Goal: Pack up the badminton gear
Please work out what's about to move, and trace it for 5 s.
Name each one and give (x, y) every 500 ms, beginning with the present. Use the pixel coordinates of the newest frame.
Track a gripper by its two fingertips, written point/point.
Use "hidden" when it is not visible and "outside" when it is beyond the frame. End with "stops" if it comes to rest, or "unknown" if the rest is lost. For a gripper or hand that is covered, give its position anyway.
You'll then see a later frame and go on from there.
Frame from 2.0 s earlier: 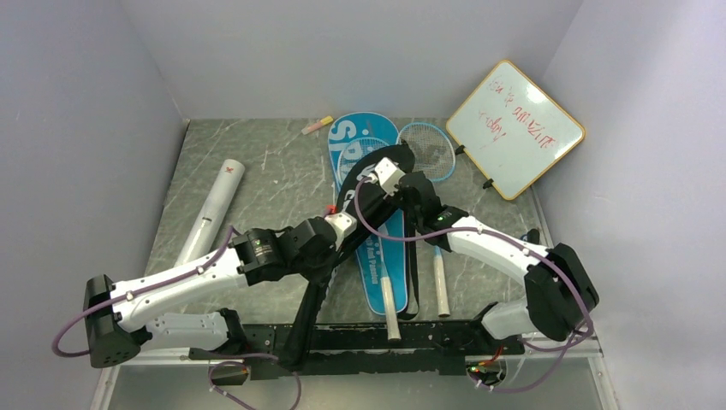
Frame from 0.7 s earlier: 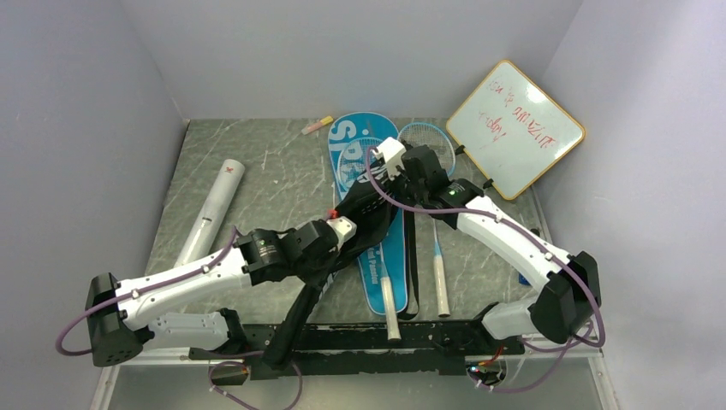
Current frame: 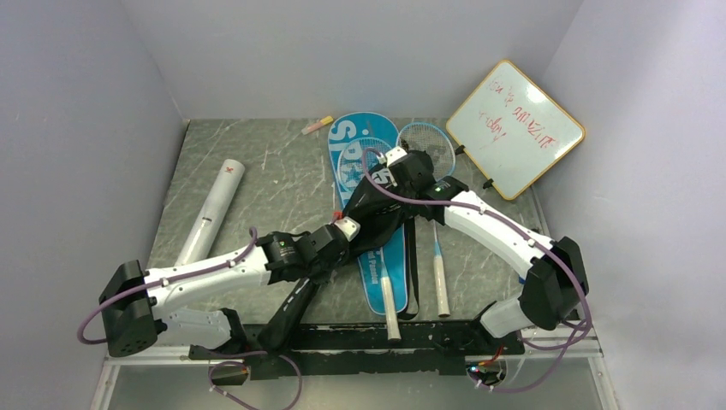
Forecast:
robot's right gripper: (411, 204)/(412, 204) (411, 223)/(413, 223) (423, 224)/(427, 224) (418, 224)/(425, 224) (419, 211)/(425, 214) (414, 203)/(421, 207) stops

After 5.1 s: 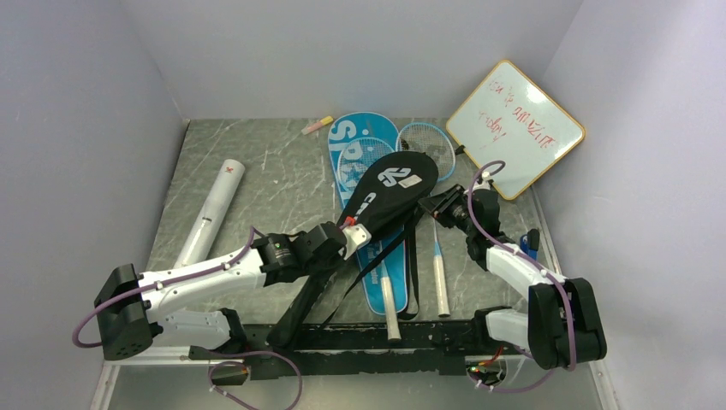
robot's right gripper: (420, 200)/(424, 204) (420, 201)/(422, 204) (418, 203)/(418, 203) (407, 214)/(408, 214) (409, 217)/(416, 221) (409, 221)/(421, 218) (402, 220)/(413, 216) (401, 220)/(409, 218) (403, 217)/(404, 217) (402, 221)/(411, 219) (396, 218)/(406, 218)

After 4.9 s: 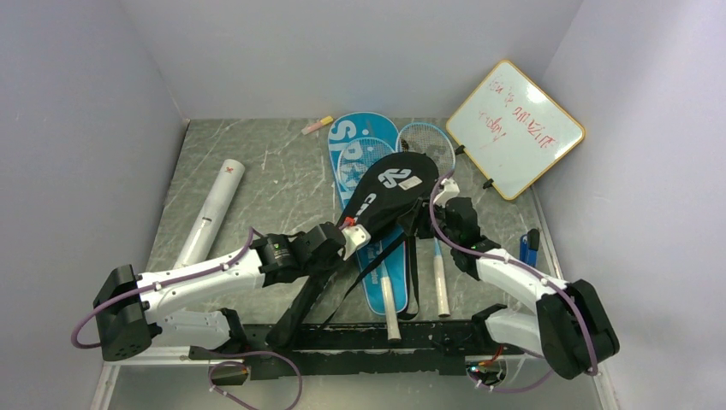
robot's left gripper: (332, 267)/(332, 268) (332, 267)/(332, 268) (332, 267)/(332, 268) (329, 265)/(330, 266) (319, 259)/(320, 260) (316, 259)/(316, 260) (320, 261)/(321, 262) stops
robot's right gripper: (397, 219)/(409, 219) (394, 217)/(399, 218) (397, 216)/(399, 217) (404, 220)/(406, 220) (408, 229)/(410, 229) (406, 228)/(408, 228) (397, 226)/(408, 223) (401, 219)/(407, 216) (398, 221)/(404, 218) (397, 218)/(397, 218) (373, 247)/(374, 246)

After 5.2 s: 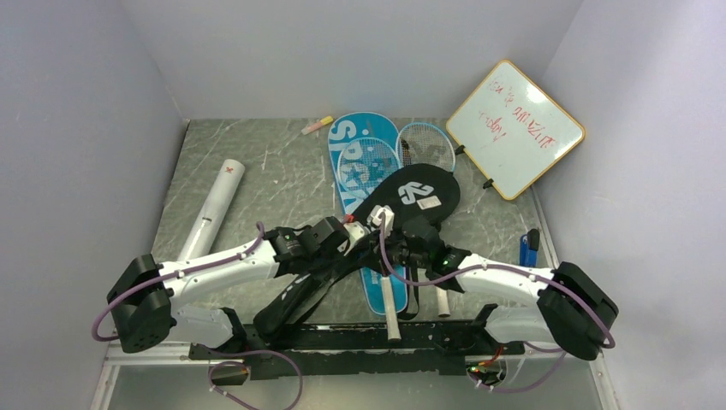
black Crossway racket bag: (371, 236) (378, 225) (376, 222) (377, 221) (378, 221) (378, 221) (376, 223) (373, 224) (372, 224) (371, 222) (367, 216)
robot's left gripper: (327, 268)/(327, 269) (335, 260)/(352, 275) (319, 267)/(325, 268) (336, 270)/(340, 271) (340, 265)/(344, 265) (340, 264)/(344, 264) (333, 262)/(340, 263) (318, 248)/(332, 250) (312, 242)/(329, 245) (304, 239)/(321, 241) (292, 230)/(311, 231)
robot's right gripper: (357, 262)/(358, 262) (379, 249)/(379, 249) (384, 254)/(385, 254) (371, 272)/(371, 272) (344, 311)/(344, 311) (307, 346)/(307, 345) (292, 354)/(299, 339) (351, 246)/(376, 240) (394, 231)/(409, 241) (399, 233)/(408, 241) (403, 220)/(404, 220)

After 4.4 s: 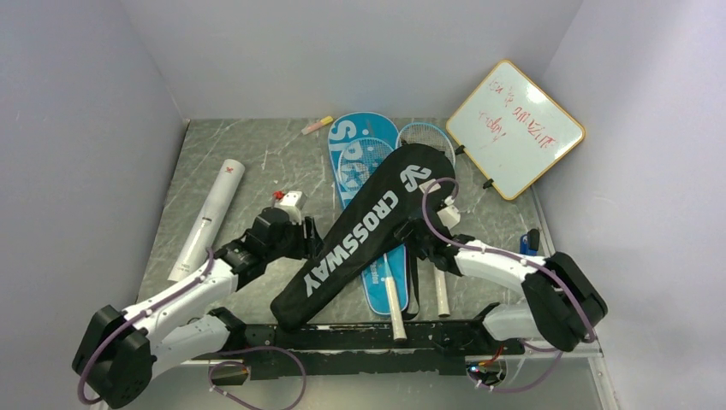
black Crossway racket bag: (372, 224) (368, 217) (363, 211) (316, 203) (298, 203) (285, 202) (267, 201) (259, 200) stops
robot's left gripper: (307, 242)/(324, 244) (295, 234)/(313, 235) (281, 216)/(301, 216) (258, 206)/(279, 206) (241, 202)/(264, 201) (251, 207)/(275, 208) (264, 214)/(287, 216) (285, 234)/(316, 236) (301, 242)/(329, 242) (325, 245)/(350, 246) (343, 251)/(364, 252)
robot's right gripper: (398, 232)/(410, 242) (403, 226)/(404, 227) (386, 193)/(386, 193) (318, 169)/(319, 169) (298, 165)/(298, 165) (301, 168)/(301, 168) (297, 173)/(322, 175) (365, 189)/(382, 188) (386, 228)/(397, 226) (377, 238)/(387, 236) (388, 235)/(388, 235)

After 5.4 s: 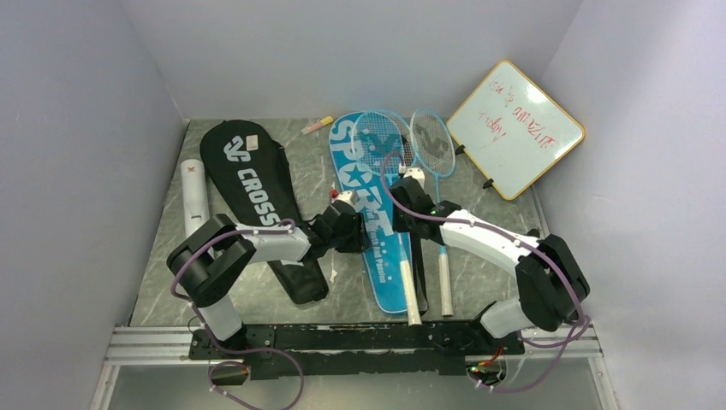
blue Sport racket bag: (375, 200) (351, 201) (320, 202) (311, 204) (311, 206) (311, 206) (311, 206) (315, 209) stops
blue badminton racket: (395, 203) (397, 207) (389, 207) (390, 198) (397, 195) (406, 200) (412, 203) stops
robot's left gripper: (359, 245)/(371, 244) (332, 239)/(332, 239) (289, 221)/(289, 220) (262, 234)/(291, 229) (311, 232)/(334, 239) (314, 237)/(336, 246) (312, 238)/(330, 245) (310, 235)/(333, 246) (318, 237)/(341, 249) (326, 235)/(351, 245) (325, 240)/(347, 250)
robot's right gripper: (398, 221)/(399, 221) (407, 223)/(408, 223) (390, 223)/(391, 223) (389, 216)/(389, 216) (403, 211)/(404, 211) (413, 220)/(414, 220) stops

